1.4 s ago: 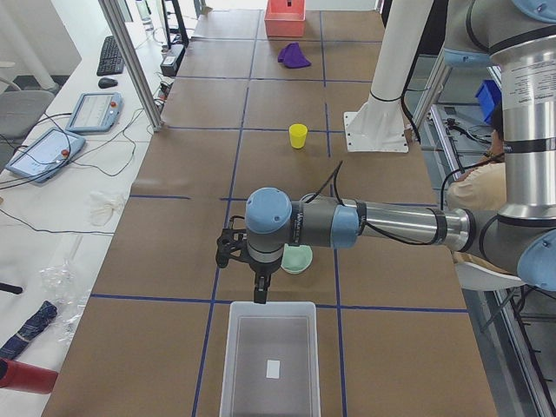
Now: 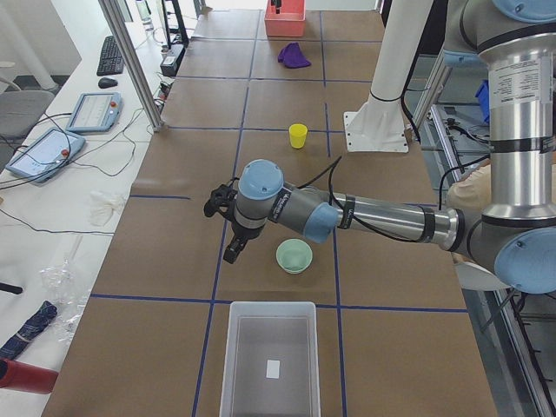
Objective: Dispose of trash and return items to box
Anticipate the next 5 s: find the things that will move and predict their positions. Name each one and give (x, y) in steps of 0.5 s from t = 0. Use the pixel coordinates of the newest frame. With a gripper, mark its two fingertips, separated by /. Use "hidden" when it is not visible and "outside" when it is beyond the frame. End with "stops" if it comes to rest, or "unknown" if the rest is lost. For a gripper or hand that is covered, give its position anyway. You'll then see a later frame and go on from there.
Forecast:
yellow cup: (298, 136) (298, 136) (298, 136) (298, 136) (298, 136) (298, 136) (294, 135) (280, 132) (265, 128) (251, 161) (238, 225)
robot's left gripper: (232, 258)/(249, 234) (202, 218)/(225, 199) (214, 182)/(229, 160) (249, 157)/(256, 137) (285, 136)/(284, 120) (296, 142)/(292, 131) (303, 144)/(300, 135) (300, 137)/(300, 136) (274, 124)/(274, 124) (243, 149)/(243, 148) (225, 214)/(225, 214)
robot's right gripper: (279, 16)/(274, 9) (266, 13)/(262, 5) stops

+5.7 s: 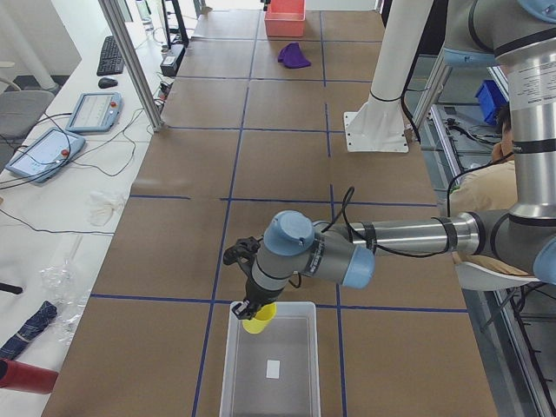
yellow cup: (259, 317) (278, 322) (291, 326) stops
robot's left gripper: (249, 317)/(250, 317) (269, 332)/(269, 332) (285, 328)/(286, 328) (288, 329)/(290, 327) (279, 324)/(287, 316) (246, 294)/(266, 271) (238, 287)/(252, 257) (230, 288)/(243, 257) (227, 284)/(241, 253) stops
robot's right gripper: (266, 13)/(263, 6) (266, 13)/(263, 6) (266, 14)/(263, 6) (266, 14)/(263, 6) (266, 13)/(262, 6) (265, 16)/(263, 10) (271, 25)/(269, 19) (286, 40)/(282, 32) (293, 53)/(287, 45) (293, 60)/(289, 54) (290, 56)/(290, 56)

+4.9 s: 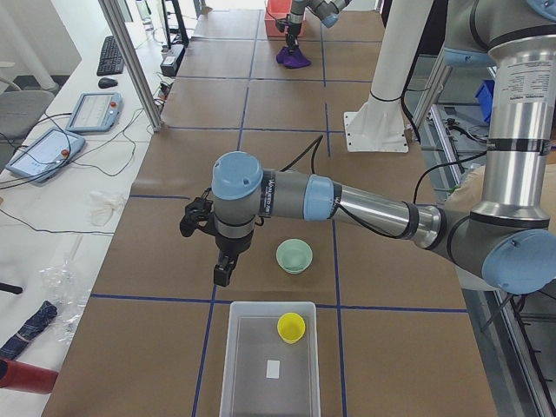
purple cloth: (293, 57) (290, 38) (287, 19) (285, 6) (285, 12) (285, 18) stops
robot's left gripper: (225, 282)/(239, 251) (225, 281)/(239, 251) (225, 281)/(239, 251) (224, 278)/(239, 248) (222, 261)/(235, 233) (196, 240)/(219, 219) (235, 264)/(254, 242) (272, 270)/(282, 250) (284, 274)/(290, 259) (287, 264)/(287, 263) (294, 248)/(294, 248)
robot's right gripper: (290, 57)/(290, 57) (284, 38)/(284, 37) (279, 1)/(278, 1) outside outside (275, 2)/outside (275, 4)/outside (275, 8)/(270, 1) stops

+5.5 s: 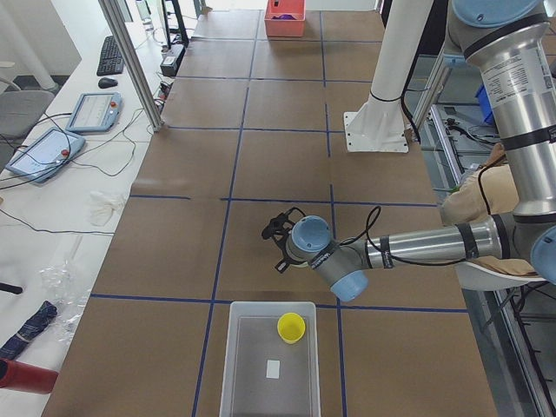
pale green bowl: (299, 250) (278, 298) (260, 343) (281, 353) (289, 367) (288, 380) (287, 390) stops
robot's left gripper: (287, 261)/(288, 261) (257, 299)/(258, 299) (240, 357)/(241, 356) (273, 370)/(273, 370) (282, 383)/(282, 382) (273, 384)/(279, 367) (247, 339)/(266, 310) (263, 324)/(276, 293) (276, 317)/(286, 286) (274, 301)/(282, 269) (271, 309)/(278, 277)

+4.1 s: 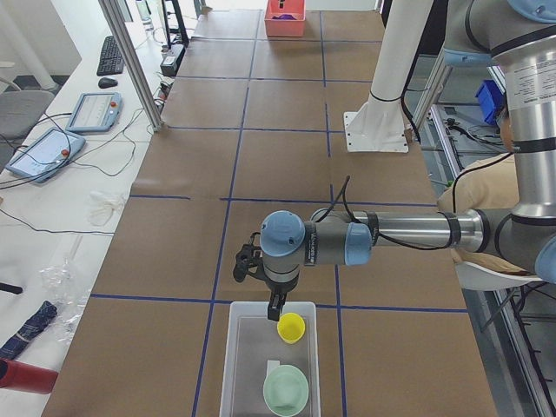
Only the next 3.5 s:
robot's left gripper: (277, 314)/(286, 282) (273, 301)/(280, 269) (270, 312)/(278, 280) stops

